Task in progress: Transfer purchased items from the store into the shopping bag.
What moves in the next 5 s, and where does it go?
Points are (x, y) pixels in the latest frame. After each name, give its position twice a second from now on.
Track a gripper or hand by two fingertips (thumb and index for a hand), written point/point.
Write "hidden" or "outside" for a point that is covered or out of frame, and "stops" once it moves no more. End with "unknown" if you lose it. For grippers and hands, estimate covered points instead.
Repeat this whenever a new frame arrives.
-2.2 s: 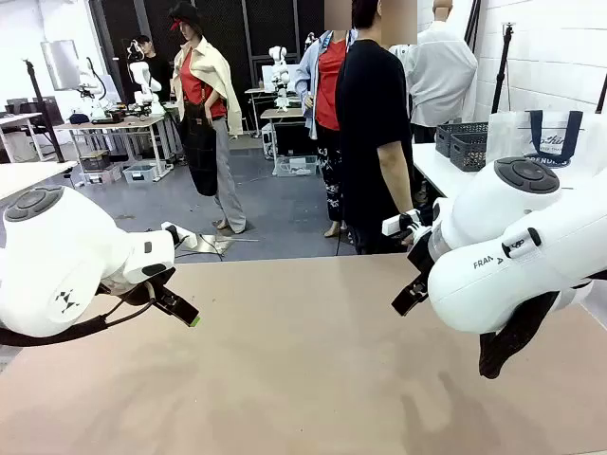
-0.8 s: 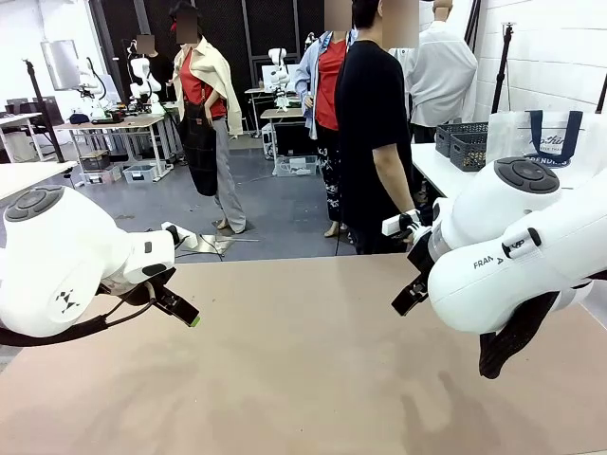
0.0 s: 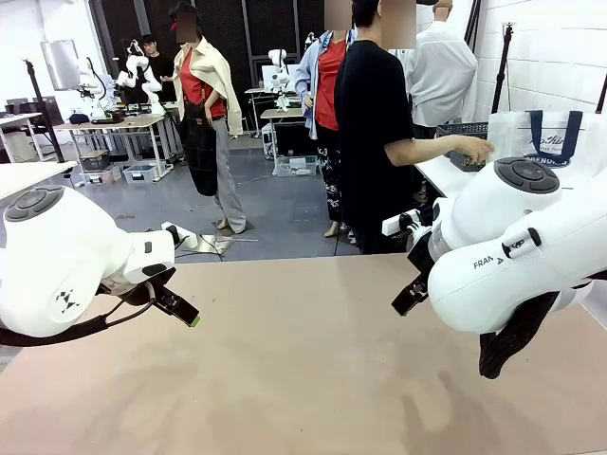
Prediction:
translucent shopping bag with navy handles: (547, 152) (550, 152) (526, 146) (483, 143) (412, 168) (347, 211) (329, 248) (326, 266) stops
hand on the left: (482, 141)/(494, 147) (501, 134)/(518, 139) (483, 124)/(501, 122) (429, 123)/(447, 119) (364, 140)/(377, 136) (317, 171)/(324, 174) (314, 203)/(319, 216) (318, 221)/(319, 238) (315, 228)/(314, 244) (307, 234)/(304, 249) (300, 240)/(295, 254)
hand on the right: outside outside (423, 158)/(419, 174) (409, 160)/(411, 173) outside outside (362, 255)/(366, 276) (360, 257)/(368, 282) (367, 243)/(379, 270) (380, 237)/(389, 259) (393, 232)/(399, 248)

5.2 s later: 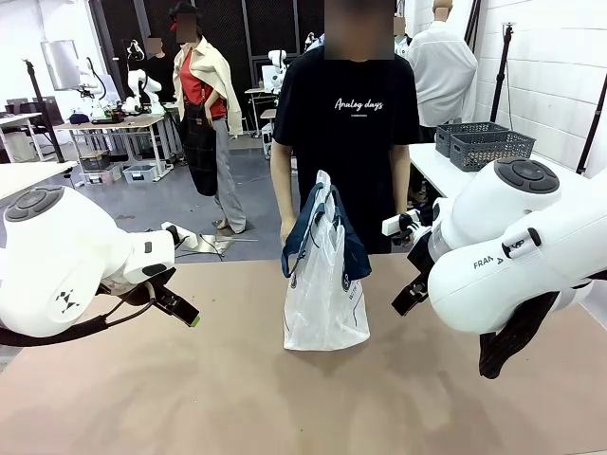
gray plastic basket: (491, 151) (491, 151) (491, 151) (491, 151) (491, 151) (491, 151) (495, 150) (502, 150) (504, 158) (508, 176) (504, 213)
brown spiral notebook: hidden hidden hidden hidden hidden hidden hidden hidden hidden (503, 186) (497, 224)
hand on the left: (297, 243)/(291, 256) (308, 239)/(305, 254) (321, 230)/(321, 246) (417, 205)/(421, 218) (436, 155)/(447, 163) (479, 145)/(488, 155) (477, 145)/(487, 156) (477, 145)/(490, 158) (466, 150)/(481, 168) (451, 160)/(467, 182) (435, 180)/(444, 208)
hand on the right: (398, 230)/(403, 244) (387, 225)/(392, 237) (378, 192)/(381, 205) outside outside outside outside outside outside (456, 150)/(458, 162) (457, 173)/(463, 187)
robot's left gripper: (194, 324)/(164, 306) (195, 324)/(165, 306) (219, 306)/(189, 292) (241, 242)/(211, 236) (267, 206)/(237, 203) (278, 210)/(244, 211) (307, 190)/(272, 196) (314, 192)/(278, 198) (335, 202)/(297, 211) (331, 200)/(294, 208) (328, 201)/(290, 210)
robot's right gripper: (429, 290)/(398, 312) (429, 290)/(398, 312) (420, 278)/(385, 295) (420, 214)/(381, 225) (420, 172)/(380, 179) (415, 170)/(375, 176) (398, 163)/(360, 162) (394, 165)/(357, 164) (377, 180)/(341, 176) (367, 179)/(331, 173) (362, 189)/(327, 182)

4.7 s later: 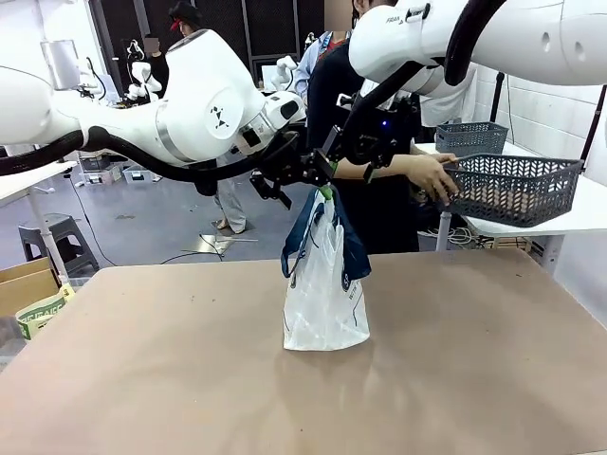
gray plastic basket: (510, 189) (500, 228) (497, 264) (496, 272) (495, 280) stops
brown spiral notebook: (503, 198) (493, 242) (485, 271) (483, 278) (481, 285) (482, 283) (498, 201) (430, 150) (381, 140) (365, 149) (362, 152)
hand on the left: (444, 166)/(458, 191) (429, 189)/(434, 219) (425, 212)/(427, 246) (420, 214)/(420, 246) (415, 215)/(413, 246) (402, 198)/(410, 214) (418, 175)/(427, 189) (397, 159)/(409, 171) (372, 155)/(383, 166) (358, 155)/(374, 162) (357, 155)/(373, 162)
hand on the right: (456, 157)/(455, 171) (458, 183)/(469, 198) (460, 206)/(470, 223) (459, 190)/(478, 207) (458, 173)/(487, 191) (480, 251)/(509, 263) (494, 182)/(516, 179) (454, 143)/(455, 149) (467, 249)/(479, 268) (457, 282)/(477, 295) (447, 260)/(467, 285)
robot's left gripper: (329, 198)/(292, 207) (327, 206)/(289, 215) (322, 212)/(284, 219) (319, 216)/(282, 220) (313, 220)/(292, 222) (295, 217)/(292, 217) (262, 227)/(262, 227) (255, 232)/(254, 232) (250, 229)/(249, 229) stops
robot's right gripper: (364, 183)/(329, 177) (362, 193)/(327, 186) (359, 206)/(324, 199) (352, 216)/(318, 210) (341, 219)/(324, 217) (339, 217)/(338, 217) (363, 225)/(363, 225) (387, 229)/(387, 229) (395, 229)/(394, 229) stops

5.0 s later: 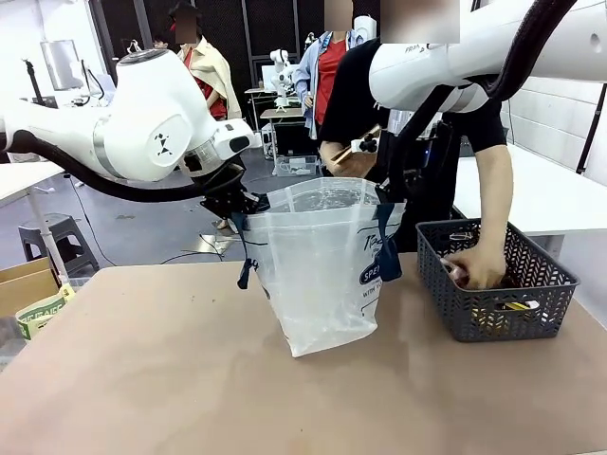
brown spiral notebook: (362, 152) (339, 152) (317, 152) (321, 187) (321, 233) (319, 258) (319, 262) (319, 267) (319, 289) stops
pink and tan stationery item: (459, 271) (451, 226) (444, 181) hidden hidden hidden hidden (307, 235) (307, 333) (300, 333) (300, 333)
slim black stationery item: (484, 280) hidden hidden hidden hidden hidden hidden (291, 217) (306, 312) stops
hand on the left: (357, 155)/(373, 162) (333, 135)/(339, 148) (310, 116)/(305, 135) (303, 165)/(301, 185) (308, 208)/(300, 227) (311, 185)/(304, 204) (300, 162)/(291, 178) (292, 150)/(282, 164) (324, 165)/(320, 184) (408, 192)/(412, 204) (472, 282)/(470, 296)
hand on the right: (447, 260)/(467, 285) (443, 217)/(453, 238) (440, 174)/(440, 191) (435, 166)/(431, 182) (428, 166)/(424, 180) (436, 151)/(429, 165) (372, 167)/(367, 185) (305, 174)/(302, 194) (334, 146)/(331, 162) (466, 256)/(478, 269) (471, 261)/(484, 285)

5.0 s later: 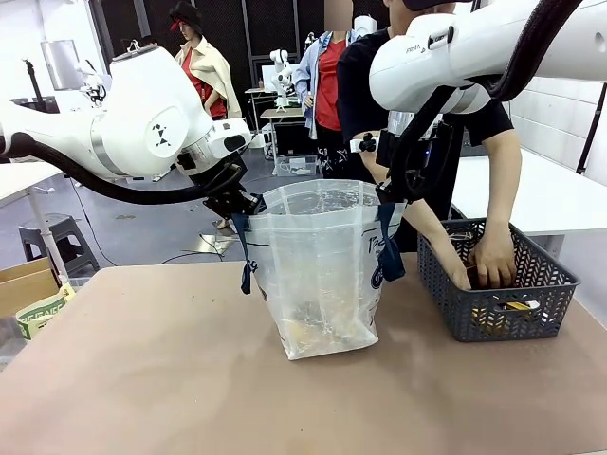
black and yellow box: (471, 272) (477, 260) (477, 237) (457, 185) (363, 151) (330, 198) (337, 299) (340, 305) stops
yellow utility knife: (497, 298) (496, 297) (478, 275) (400, 192) (330, 178) (307, 232) (316, 332) stops
hand on the left: (472, 282)/(470, 296) (485, 282)/(478, 294) (471, 262)/(465, 271) (387, 176)/(384, 186) (331, 159)/(324, 168) (308, 162)/(297, 179) (308, 178)/(293, 208) (375, 161)/(378, 172) (457, 240)/(462, 254) (498, 298)/(495, 315) (512, 295)/(519, 304)
hand on the right: (471, 261)/(484, 285) (471, 253)/(484, 272) (470, 230)/(479, 246) (446, 175)/(444, 193) (359, 139)/(357, 170) (323, 130)/(318, 162) (322, 137)/(312, 162) (460, 235)/(480, 252) (469, 250)/(483, 264) (470, 256)/(481, 270) (482, 260)/(500, 269)

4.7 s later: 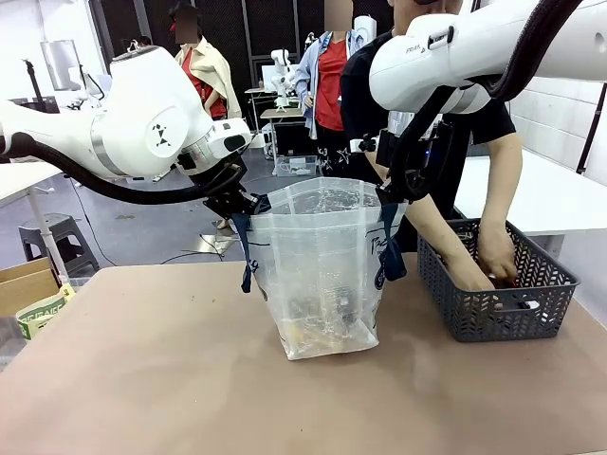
black and yellow box: (340, 305) (340, 305) (340, 305) (340, 305) (340, 305) (340, 305) (340, 305) (336, 322) stops
white marker with black cap: hidden hidden (481, 177) (469, 168) (410, 158) (333, 155) hidden hidden hidden hidden hidden
red pen: (514, 285) hidden (484, 179) (470, 169) (404, 159) (322, 155) hidden hidden hidden hidden hidden
small yellow item: (489, 317) hidden hidden hidden hidden hidden (305, 303) (305, 313) stops
white and blue eraser: (529, 306) (529, 306) hidden hidden hidden (319, 184) (325, 327) stops
hand on the left: (500, 300)/(493, 316) (520, 292)/(537, 297) (519, 300)/(535, 304) (453, 229)/(464, 236) (368, 151)/(372, 166) (316, 131)/(308, 157) (317, 171)/(294, 199) (322, 197)/(317, 210) (322, 205)/(317, 219) (325, 207)/(319, 221) (328, 200)/(323, 213)
hand on the right: (485, 271)/(505, 280) (480, 252)/(497, 263) (474, 183)/(486, 195) (460, 162)/(466, 174) (402, 150)/(404, 165) (325, 152)/(329, 173) (317, 184)/(322, 209) (415, 194)/(409, 209) (434, 218)/(436, 233) (440, 224)/(445, 239) (438, 222)/(454, 235)

